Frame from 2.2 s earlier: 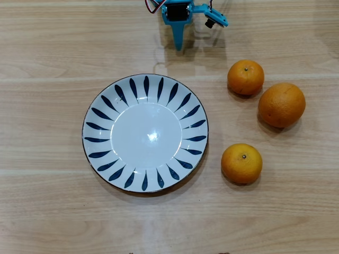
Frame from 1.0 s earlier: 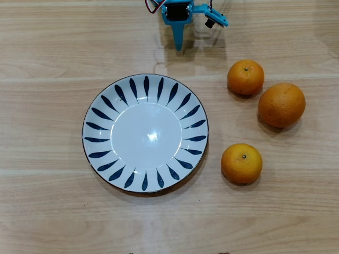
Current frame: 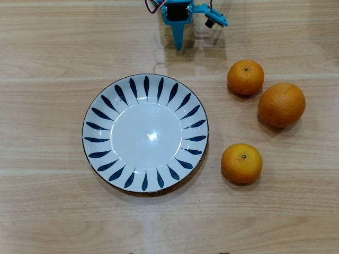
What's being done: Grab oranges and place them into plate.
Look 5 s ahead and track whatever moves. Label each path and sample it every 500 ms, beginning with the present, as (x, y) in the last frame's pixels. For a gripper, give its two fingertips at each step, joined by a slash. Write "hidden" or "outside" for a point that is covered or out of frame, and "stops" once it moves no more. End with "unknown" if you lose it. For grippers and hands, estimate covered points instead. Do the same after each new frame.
small orange: (246, 77) (246, 77) (246, 77) (246, 77) (246, 77) (246, 77) (246, 77) (246, 76) (247, 64) (197, 72) (163, 105)
gripper: (179, 50)/(179, 50) (205, 29)/(205, 30) (232, 31)/(232, 31) (239, 35)/(241, 57) (249, 37)/(237, 59) (264, 59)/(248, 78) (254, 65)/(234, 84) (251, 68)/(239, 79) (256, 56)/(243, 67) (205, 65)/(189, 74) (174, 99)/(150, 104)

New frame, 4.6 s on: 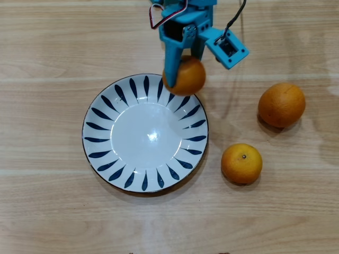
small orange: (184, 76) (158, 112) (166, 114) stops
gripper: (194, 74)/(178, 83) (174, 99)/(147, 106) (208, 96)/(197, 100) (283, 70)/(274, 76) (303, 99)/(286, 110) (309, 92)/(288, 105) (300, 98)/(276, 113) (309, 103)/(288, 120) (329, 102)/(302, 125) (300, 79)/(266, 94) (303, 91)/(270, 105)

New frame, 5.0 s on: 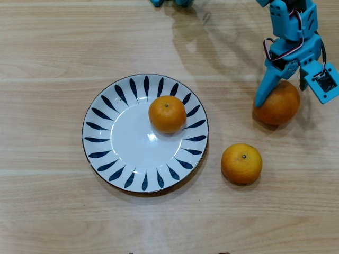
large orange: (276, 103) (277, 104) (278, 105) (208, 99) (121, 92) (126, 96) (129, 99) stops
gripper: (303, 91)/(270, 105) (297, 101)/(267, 112) (298, 100)/(271, 112) (263, 95)/(238, 112) (141, 90)/(111, 99) (142, 95)/(106, 106) (210, 76)/(189, 86) (269, 108)/(248, 125) (266, 140)/(243, 156) (258, 150)/(233, 166) (260, 162)/(235, 179)

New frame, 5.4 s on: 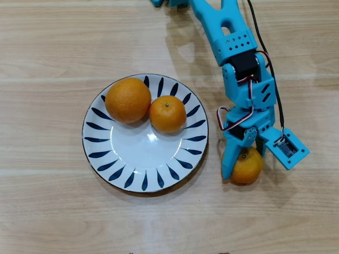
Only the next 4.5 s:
yellowish orange: (242, 164) (242, 162) (204, 140) (156, 145) (138, 154) (139, 160) (145, 158) (150, 156) stops
gripper: (259, 163)/(233, 177) (257, 160)/(235, 171) (241, 138)/(217, 152) (162, 146)/(136, 156) (160, 153)/(127, 163) (179, 136)/(168, 141) (193, 77)/(193, 77) (186, 62)/(186, 62) (185, 59)/(185, 59) (185, 59)/(185, 59)

